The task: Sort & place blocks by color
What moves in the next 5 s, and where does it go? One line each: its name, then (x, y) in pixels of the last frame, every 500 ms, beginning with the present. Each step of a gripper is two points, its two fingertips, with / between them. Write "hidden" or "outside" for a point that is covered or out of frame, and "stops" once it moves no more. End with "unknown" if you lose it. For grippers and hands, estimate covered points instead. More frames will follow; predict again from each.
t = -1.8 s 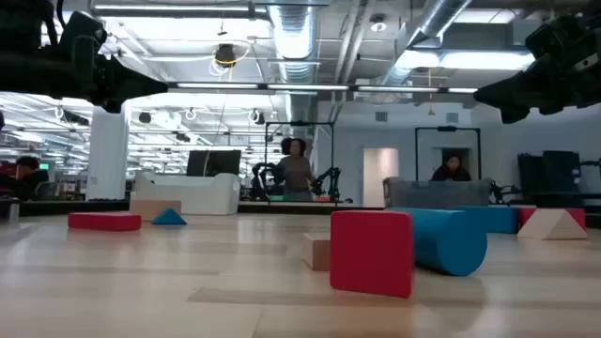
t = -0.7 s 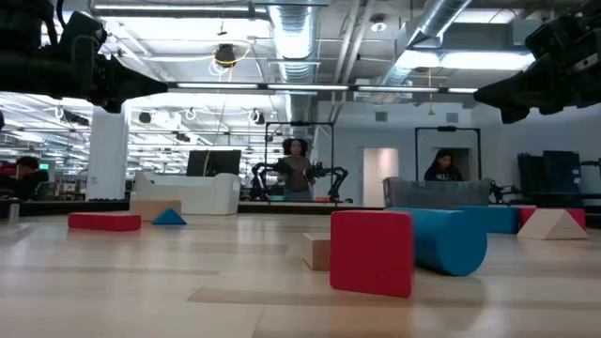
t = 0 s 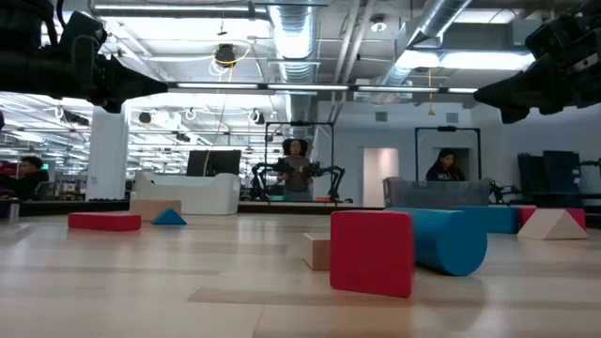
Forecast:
robot's right gripper: (479, 96)/(474, 99) (479, 96)/(474, 99) (479, 96)/(474, 99) (479, 96)/(474, 99) (479, 96)/(474, 99) (479, 96)/(474, 99) (479, 96)/(474, 99) (479, 96)/(474, 99) (472, 61)/(468, 66) (469, 109)/(467, 116) (452, 81)/(450, 85)

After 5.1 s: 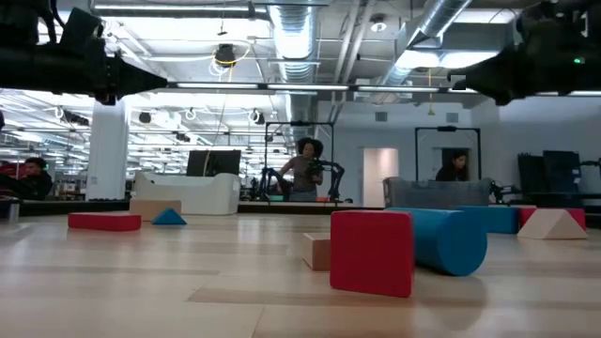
blue rectangular block: (486, 220) (486, 220) (486, 220) (486, 220) (483, 218) (482, 218) (483, 219) (474, 212) (426, 175) (349, 141) (254, 123)
robot's left gripper: (165, 85)/(165, 85) (164, 71)/(164, 71) (166, 85)/(167, 84) (170, 94)/(170, 92) (174, 99)/(174, 96) (178, 99)/(179, 97) (178, 100)/(179, 98) (178, 101)/(179, 99) (178, 97)/(179, 95) stops
robot's right gripper: (447, 74)/(446, 77) (437, 105)/(439, 111) (441, 114)/(452, 124) (443, 125)/(455, 143) (487, 194)/(498, 203) (484, 211)/(495, 213) (472, 205)/(485, 208) (481, 215)/(493, 216) (457, 200)/(464, 202) (340, 126)/(348, 131) (246, 122)/(254, 127)

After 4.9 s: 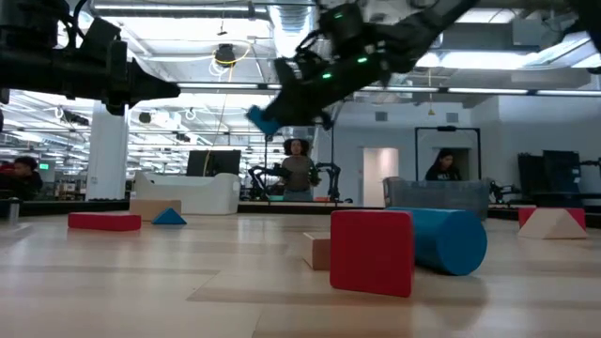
blue rectangular block: (263, 120) (219, 135) (220, 155) (222, 162) hidden hidden hidden hidden hidden hidden hidden
robot's left gripper: (177, 95)/(179, 93) (177, 96)/(178, 95) (175, 100)/(177, 99) (174, 102)/(176, 102) (173, 108)/(175, 108) (171, 134)/(172, 133) (171, 111)/(170, 109) (176, 96)/(177, 94) (176, 96)/(177, 95) (177, 84)/(177, 84) (177, 79)/(177, 79)
robot's right gripper: (260, 117)/(268, 123) (216, 130)/(226, 135) (214, 149)/(224, 153) (214, 154)/(227, 160) (213, 152)/(231, 159) (263, 140)/(275, 145) (338, 171)/(334, 174) (261, 102)/(270, 109) (191, 179)/(208, 179) (160, 207)/(180, 203) (164, 204)/(179, 203)

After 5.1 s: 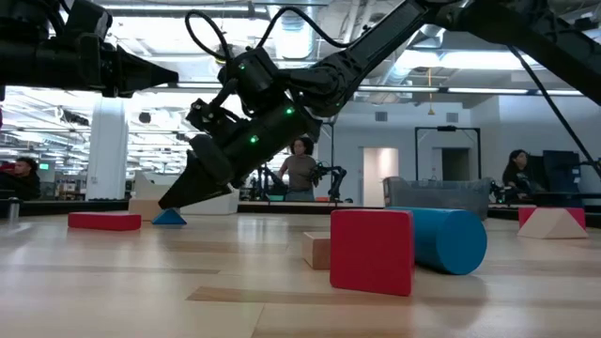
blue triangular block: (169, 218) (167, 218) (188, 208) (231, 157) (245, 131) (252, 113) (255, 101) (256, 103) (257, 106) (249, 94) (227, 125)
robot's left gripper: (177, 79)/(177, 79) (177, 80)/(177, 79) (177, 82)/(177, 81) (176, 77)/(173, 74) (184, 52)/(174, 49) (253, 84)/(245, 88) (273, 95)/(266, 103) (271, 97)/(269, 100) (269, 105)/(269, 108) (267, 76)/(267, 78) (241, 80)/(243, 83)
robot's right gripper: (162, 203)/(177, 203) (165, 226)/(183, 225) (185, 214)/(192, 216) (228, 148)/(231, 159) (252, 81)/(248, 102) (258, 72)/(252, 95) (255, 82)/(251, 106) (255, 84)/(250, 111) (253, 102)/(252, 133) (269, 93)/(262, 129) (279, 137)/(277, 168)

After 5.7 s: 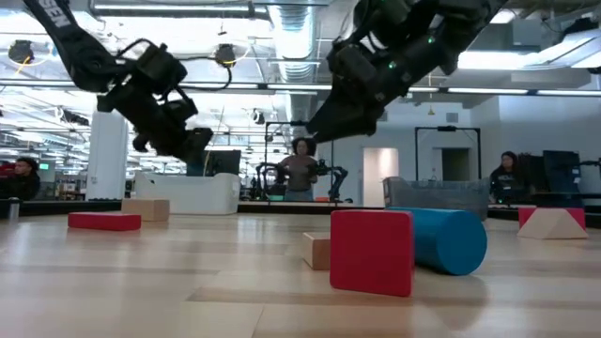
blue cylinder: (436, 240) (436, 240) (436, 240) (436, 240) (436, 240) (436, 240) (436, 240) (436, 240) (495, 243) (507, 244) (451, 242)
robot's left gripper: (196, 164)/(201, 164) (194, 176)/(205, 177) (239, 142)/(247, 139) (245, 130)/(252, 127) (244, 125)/(251, 124) (258, 115)/(264, 110) (279, 107)/(283, 98) (278, 88)/(272, 78) (268, 90)/(260, 81) (269, 93)/(262, 84) (271, 91)/(267, 83)
robot's right gripper: (307, 129)/(314, 141) (315, 170)/(322, 176) (322, 149)/(328, 150) (365, 132)/(372, 135) (338, 142)/(354, 147) (336, 155)/(350, 164) (358, 143)/(367, 157) (364, 152)/(370, 179) (413, 163)/(412, 186) (593, 173)/(499, 175) (527, 229)/(445, 202)

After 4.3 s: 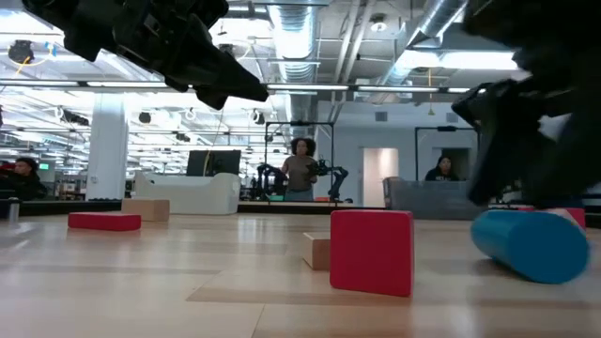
blue cylinder: (531, 245) (470, 242) (423, 241) (460, 242) (419, 239) (276, 228) (275, 228) (274, 228) (274, 206) (273, 170) (272, 133)
flat wooden block: (333, 252) (333, 252) (333, 252) (333, 252) (301, 250) (170, 242) stops
robot's left gripper: (267, 94)/(259, 85) (271, 89)/(265, 81) (272, 90)/(267, 84) (271, 92)/(269, 86) (272, 91)/(272, 86) (272, 99)/(272, 94) (272, 99)/(271, 94) (273, 97)/(272, 92) (272, 98)/(272, 93) (248, 84)/(254, 79) (236, 93)/(238, 87)
robot's right gripper: (525, 204)/(469, 201) (586, 208)/(485, 186) (460, 184)/(390, 162) (550, 192)/(448, 186) (541, 233)/(434, 215) (420, 194)/(358, 172) (286, 183)/(276, 188) (287, 220)/(282, 219) (279, 235)/(280, 235) (262, 185)/(268, 187) (271, 135)/(276, 140)

